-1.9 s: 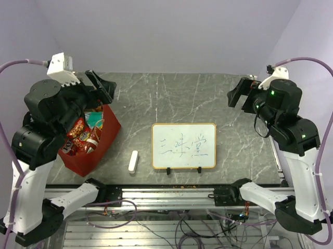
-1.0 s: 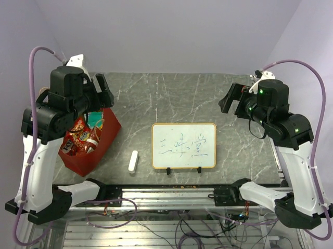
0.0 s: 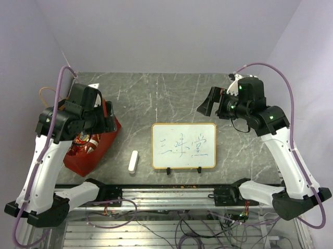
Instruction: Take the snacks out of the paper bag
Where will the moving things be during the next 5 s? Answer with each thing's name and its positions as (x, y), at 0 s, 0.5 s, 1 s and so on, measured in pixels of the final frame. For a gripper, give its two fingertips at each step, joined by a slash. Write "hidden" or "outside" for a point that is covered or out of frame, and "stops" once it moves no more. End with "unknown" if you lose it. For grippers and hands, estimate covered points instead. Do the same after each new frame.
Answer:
red paper bag: (86, 133) (86, 133) (86, 133) (87, 132) (93, 130) (97, 129) (97, 129) (97, 129) (97, 129) (97, 129) (102, 125)
orange snack pouch: hidden (81, 106) hidden hidden hidden (73, 112) (73, 114) (73, 114) (73, 114) (73, 113) (76, 112)
red snack packet with white label: (93, 140) (93, 140) (93, 140) (94, 139) (105, 130) (112, 124) (112, 124) (112, 124) (112, 124) (112, 124) (115, 121)
red patterned chip bag: (79, 133) (79, 133) (79, 133) (80, 133) (89, 131) (94, 131) (94, 131) (94, 131) (94, 131) (94, 131) (97, 129)
robot's left gripper: (97, 130)/(115, 127) (90, 136)/(109, 132) (99, 130)/(109, 129) (106, 123)/(106, 123) (124, 105)/(124, 105) (128, 89)/(134, 87) (105, 88)/(119, 84) (81, 109)/(98, 105) (70, 111)/(87, 105) (60, 119)/(79, 110) (58, 119)/(79, 108)
robot's right gripper: (198, 109)/(216, 112) (187, 111)/(201, 116) (178, 104)/(189, 110) (168, 95)/(181, 100) (160, 98)/(174, 99) (149, 96)/(162, 96) (127, 103)/(139, 100) (115, 102)/(126, 100) (114, 101)/(119, 101) (117, 97)/(117, 97) (126, 92)/(126, 92)

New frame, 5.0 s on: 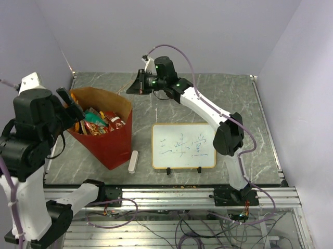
red paper bag: (102, 125) (124, 116) (124, 116) (123, 116) (123, 116) (121, 115) (107, 113) (102, 111) (107, 112) (112, 115) (114, 117)
orange snack pouch: (76, 112) (97, 104) (98, 104) (97, 104) (98, 104) (99, 103) (95, 94) (97, 86) (106, 87) (111, 91) (113, 95)
tan snack pouch: (82, 122) (104, 113) (104, 113) (104, 113) (104, 113) (105, 111) (95, 102) (94, 97) (100, 99) (106, 102) (109, 103)
teal snack packet: (95, 118) (114, 109) (114, 109) (114, 109) (114, 109) (115, 108) (107, 104) (106, 102) (111, 103) (116, 104) (119, 106)
red snack packet with white label: (115, 121) (136, 113) (137, 113) (137, 113) (137, 113) (135, 112) (123, 115) (114, 118) (117, 122) (121, 124) (122, 126)
red patterned chip bag: (97, 129) (118, 120) (119, 120) (119, 120) (119, 120) (117, 118) (104, 113) (97, 112) (101, 114) (105, 116) (107, 118)
robot's left gripper: (60, 117)/(80, 107) (70, 111)/(91, 102) (77, 120)/(92, 112) (79, 118)/(83, 115) (81, 113)/(83, 111) (82, 110)/(82, 110) (73, 85)/(73, 85) (93, 82)/(93, 82) (100, 85)/(100, 85) (103, 90)/(103, 90) (107, 97)/(107, 97)
robot's right gripper: (127, 92)/(128, 92) (146, 83)/(146, 84) (146, 83)/(146, 83) (147, 84)/(147, 84) (147, 84)/(147, 84) (146, 81)/(146, 81) (132, 90)/(133, 90) (124, 115)/(124, 114) (137, 117)/(139, 116) (144, 92)/(156, 82) (127, 97)/(130, 84)

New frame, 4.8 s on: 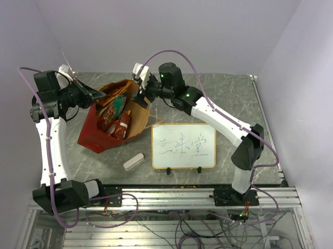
orange snack pouch: (113, 94) (114, 96) (115, 99) (116, 99) (116, 99) (116, 100) (116, 100) (115, 100) (114, 100) (113, 100) (109, 100)
tan snack pouch: (109, 103) (110, 104) (110, 106) (110, 106) (111, 107) (111, 108) stops
teal snack packet: (119, 105) (120, 107) (120, 109) (120, 110) (120, 110) (121, 111) stops
robot's left gripper: (105, 94)/(105, 94) (109, 100)/(109, 100) (110, 101)/(110, 101) (111, 101)/(111, 101) (111, 101)/(111, 101) (111, 101)/(111, 101) (110, 101)/(110, 101) (110, 101)/(110, 101) (110, 99)/(110, 99) (109, 99)/(109, 99) (100, 98)/(100, 98)
robot's right gripper: (131, 99)/(137, 84) (116, 103)/(115, 94) (113, 106)/(112, 97) (113, 107)/(112, 99) (113, 107)/(112, 98) (114, 105)/(113, 97) (116, 99)/(116, 94) (118, 94)/(118, 93) (117, 94)/(117, 93) stops

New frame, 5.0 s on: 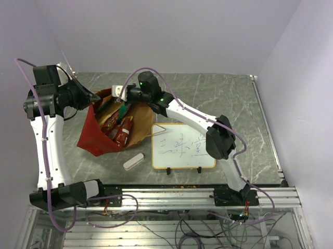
orange snack pouch: (108, 100) (109, 95) (114, 93) (124, 85) (142, 68) (178, 62) (167, 86) (173, 85) (194, 81) (214, 78) (213, 87)
robot's left gripper: (99, 98)/(99, 98) (95, 99)/(95, 99) (95, 100)/(95, 100) (95, 101)/(95, 101) (95, 101)/(95, 101) (95, 101)/(95, 101) (95, 102)/(95, 102) (95, 105)/(95, 105) (96, 105)/(96, 105) stops
robot's right gripper: (115, 93)/(115, 92) (114, 84)/(114, 83) (118, 66)/(118, 65) (123, 55)/(124, 54) (146, 33)/(146, 32) (190, 41)/(190, 41) (166, 71)/(166, 71) (181, 71)/(181, 71) (209, 78)/(210, 78) (216, 56)/(217, 56) (219, 86)/(219, 86)

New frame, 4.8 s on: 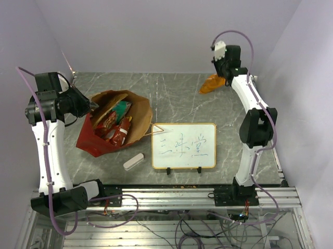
orange snack pouch: (214, 82) (211, 98) (209, 107) (210, 107) (216, 109) (222, 112) (225, 113) stops
robot's right gripper: (219, 69)/(219, 69) (216, 104)/(216, 104) (205, 108)/(206, 108) (203, 109)/(204, 108) (227, 112)/(230, 111) (244, 120)/(257, 122) (215, 101)/(230, 103) (216, 110)/(230, 115) (210, 104)/(223, 109) (168, 91)/(181, 85) (120, 124)/(120, 105)

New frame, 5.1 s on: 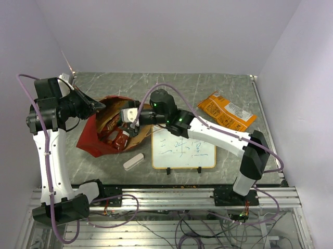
tan snack pouch: (112, 113) (112, 114) (112, 114) (112, 114) (112, 114) (111, 115) (111, 114) (110, 113) (108, 109) (130, 101) (184, 73)
teal snack packet: (125, 113) (125, 113) (125, 113) hidden hidden hidden hidden hidden (121, 118) (117, 121) (117, 120)
red patterned chip bag: (110, 127) (110, 127) (110, 127) (110, 128) (109, 129) (109, 129) (110, 129) (112, 131) (114, 134) stops
robot's left gripper: (104, 105)/(104, 105) (105, 105)/(105, 105) (105, 105)/(105, 105) (104, 104)/(104, 104) (104, 104)/(104, 104) (104, 103)/(104, 103) (104, 104)/(104, 104) (104, 104)/(104, 104) (98, 101)/(98, 101) (97, 101)/(97, 101) (97, 103)/(97, 103)
robot's right gripper: (120, 127)/(118, 110) (120, 128)/(116, 112) (121, 123)/(117, 107) (119, 119)/(115, 107) (121, 116)/(118, 109) (118, 112)/(115, 106) (112, 111)/(111, 108) (111, 105)/(110, 104) (112, 94)/(112, 94) (133, 72)/(133, 71) (199, 52)/(200, 52)

